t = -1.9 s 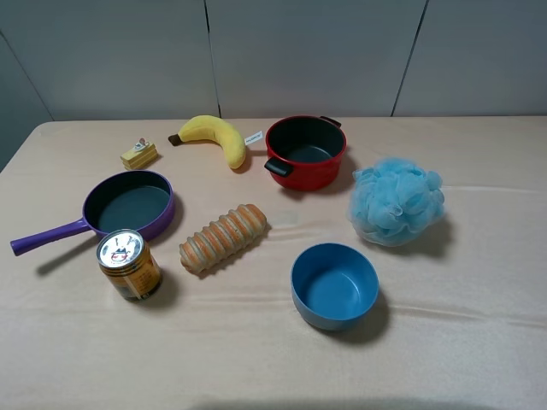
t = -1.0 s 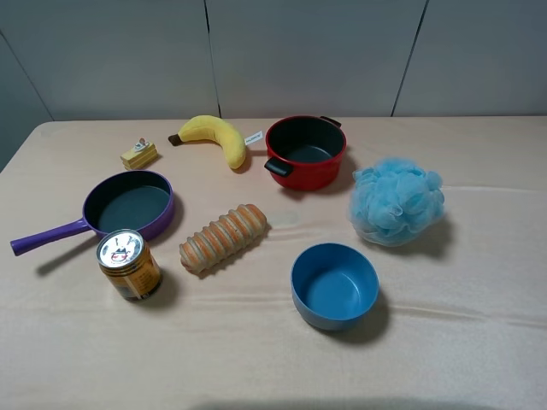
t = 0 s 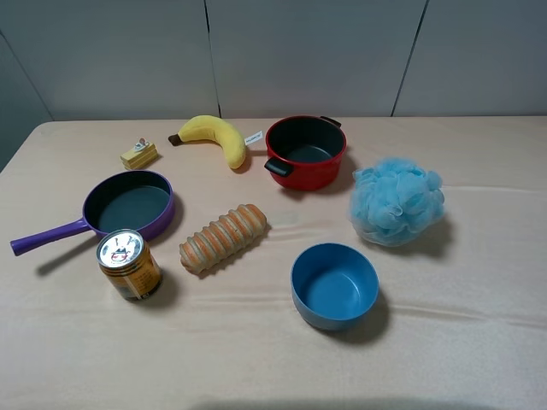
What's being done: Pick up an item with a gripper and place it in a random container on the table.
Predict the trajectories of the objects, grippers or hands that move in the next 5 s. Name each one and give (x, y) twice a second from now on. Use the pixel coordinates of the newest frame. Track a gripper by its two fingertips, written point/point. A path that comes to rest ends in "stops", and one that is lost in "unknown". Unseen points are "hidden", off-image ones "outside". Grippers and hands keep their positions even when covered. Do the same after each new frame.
black robot gripper: outside outside outside outside (20, 290)/(0, 224) (65, 272)/(21, 207) (113, 270)/(77, 207) (138, 279)/(103, 219) (149, 288)/(116, 234) (152, 297)/(121, 246) (150, 286)/(125, 251)

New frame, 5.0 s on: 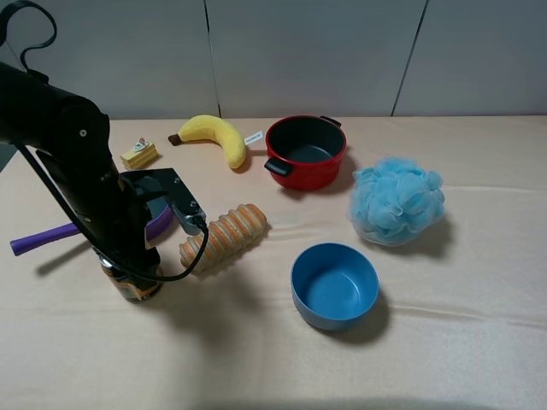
orange drink can: (132, 266) (131, 266) (130, 265) (139, 240) (170, 230) (222, 235) (276, 242) (329, 248) (337, 262) (334, 275) (338, 280)
black robot gripper: (150, 285)/(125, 251) (149, 285)/(125, 251) (149, 283)/(123, 249) (160, 256)/(130, 224) (191, 246)/(159, 213) (243, 253)/(211, 217) (297, 261)/(263, 223) (346, 271)/(314, 230) (351, 285)/(323, 246) (349, 297)/(322, 261) (353, 302)/(326, 265)

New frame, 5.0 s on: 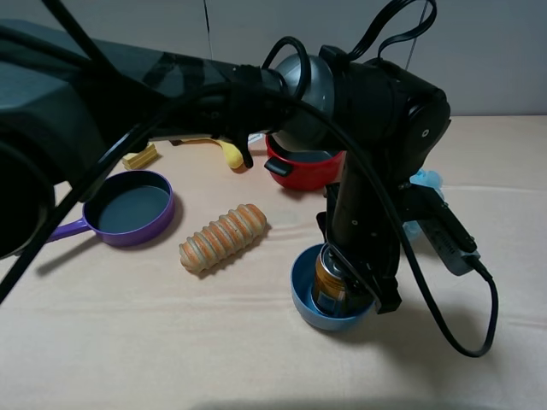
black robot gripper: (353, 302)/(326, 265) (352, 302)/(324, 264) (352, 305)/(319, 257) (352, 307)/(317, 252) (352, 307)/(315, 248) (368, 273)/(325, 206) (335, 263)/(286, 184) (225, 304)/(173, 212) (109, 366)/(56, 271) outside outside

